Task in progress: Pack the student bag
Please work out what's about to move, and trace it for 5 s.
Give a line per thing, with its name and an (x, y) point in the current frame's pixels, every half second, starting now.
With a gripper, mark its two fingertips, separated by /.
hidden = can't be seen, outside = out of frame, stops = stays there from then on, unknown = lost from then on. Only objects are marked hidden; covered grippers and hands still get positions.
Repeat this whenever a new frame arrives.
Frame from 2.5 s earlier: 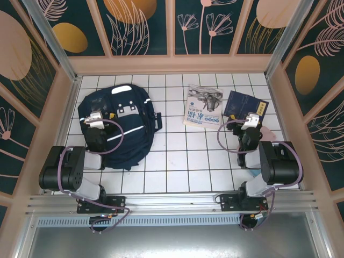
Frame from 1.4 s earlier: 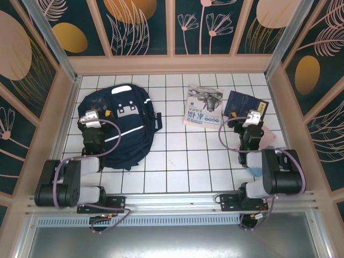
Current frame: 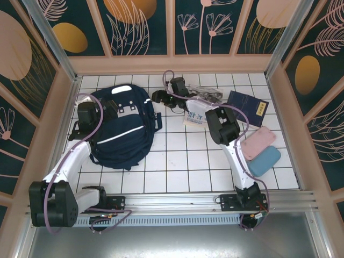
navy blue backpack: (118, 126) (118, 126) (133, 124) (139, 123) (137, 123) (136, 123) (134, 123) (132, 124) (132, 123) stops
left gripper: (117, 109)/(112, 102) (121, 109)/(115, 103) (141, 113)/(138, 104) (167, 125)/(166, 116) (174, 129)/(175, 122) (170, 126)/(171, 122) (164, 124)/(165, 121) (160, 123)/(161, 120) (160, 119)/(161, 117) stops
right gripper: (153, 101)/(154, 94) (151, 103)/(151, 99) (162, 101)/(162, 99) (168, 99)/(168, 97) (167, 99)/(167, 97) (175, 99)/(175, 93) (177, 109)/(176, 102) (168, 121)/(168, 116) (168, 123)/(168, 118) (163, 118)/(164, 114) (163, 115)/(164, 112)

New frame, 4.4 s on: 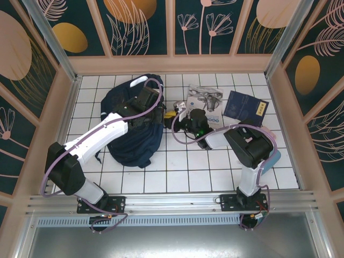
right gripper: (163, 118)/(164, 114) (163, 115)/(164, 112) (163, 114)/(164, 111) (163, 112)/(164, 110) (163, 111)/(164, 108) (163, 110)/(164, 107) (163, 109)/(164, 107) (163, 109)/(164, 107) (165, 115)/(166, 113) (168, 121)/(168, 119) (170, 124)/(171, 121)

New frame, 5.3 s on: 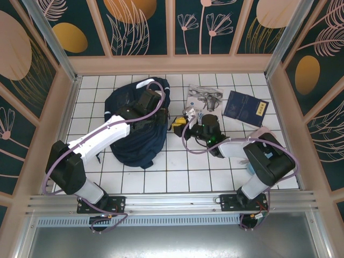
navy blue backpack: (138, 122) (138, 122) (138, 122) (139, 121) (143, 119) (147, 117) stops
left gripper: (166, 117)/(166, 115) (166, 117)/(166, 115) (166, 117)/(166, 115) (167, 113)/(168, 110) (172, 103)/(172, 100) (176, 92)/(176, 90) (170, 118)/(170, 109) (176, 133)/(179, 125) (178, 133)/(182, 127) (178, 135)/(182, 130) (177, 134)/(179, 132)
right gripper: (171, 125)/(172, 123) (171, 125)/(171, 123) (170, 124)/(170, 122) (169, 127)/(170, 125) (169, 135)/(170, 133) (169, 144)/(170, 141) (173, 147)/(173, 144) (188, 142)/(191, 136) (195, 140)/(197, 134) (197, 139)/(199, 133) (198, 139)/(200, 133)

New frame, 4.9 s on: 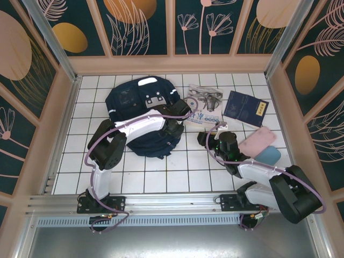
navy blue backpack: (146, 116) (146, 116) (147, 114) (148, 112) (148, 112) (148, 112) (149, 111) (151, 108) (150, 107) stops
left gripper: (177, 134)/(179, 132) (177, 134)/(179, 132) (181, 129)/(182, 127) (180, 119)/(181, 117) (180, 117)/(181, 115) (179, 117)/(180, 115) (180, 110)/(180, 108) (180, 99)/(180, 96) (176, 92)/(177, 90) (173, 89)/(173, 87) (173, 88)/(173, 86)
right gripper: (198, 139)/(200, 133) (198, 139)/(200, 133) (193, 139)/(195, 133) (180, 140)/(180, 135) (176, 135)/(176, 131) (174, 134)/(174, 132) (171, 135)/(171, 133) (161, 137)/(162, 134) (147, 137)/(148, 134) (137, 133)/(139, 131) (137, 133)/(139, 130)

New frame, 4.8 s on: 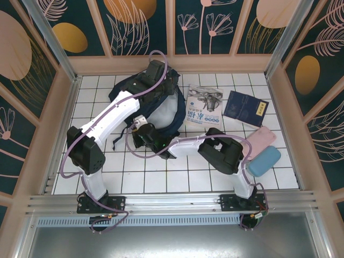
left gripper: (173, 89)/(173, 87) (174, 88)/(174, 86) (175, 89)/(175, 87) (177, 90)/(177, 87) (167, 88)/(165, 81) (157, 110)/(155, 101) (150, 133)/(149, 125) (149, 133)/(148, 126) (147, 131)/(146, 127) (147, 131)/(146, 127) (150, 132)/(149, 126)
right gripper: (132, 129)/(134, 127) (145, 138)/(147, 134) (159, 125)/(161, 119) (156, 117)/(157, 112) (158, 114)/(159, 111) (163, 111)/(165, 109) (166, 108)/(168, 106) (166, 106)/(168, 104) stops

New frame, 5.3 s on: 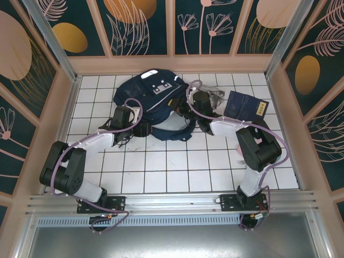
navy blue backpack: (156, 104) (156, 104) (156, 104) (156, 104) (156, 104) (156, 105) (156, 105) (156, 106) (151, 107) (147, 110) (147, 110)
white sketching textbook: (206, 105) (206, 105) (206, 105) (206, 105) (206, 105) (206, 105) (207, 105) (207, 105) (207, 108) (207, 121) (206, 127)
left gripper: (152, 131)/(151, 125) (152, 130)/(152, 127) (151, 130)/(151, 127) (146, 129)/(146, 127) (140, 127)/(139, 125) (148, 123)/(147, 117) (160, 118)/(158, 110) (168, 118)/(167, 111) (154, 117)/(153, 114) (149, 116)/(147, 111) (159, 113)/(157, 105)
right gripper: (168, 104)/(170, 102) (168, 104)/(170, 102) (168, 104)/(170, 102) (169, 104)/(170, 102) (169, 105)/(171, 103) (181, 105)/(183, 100) (193, 104)/(195, 97) (194, 101)/(197, 96) (196, 109)/(197, 106) (199, 124)/(200, 120) (210, 124)/(213, 118)

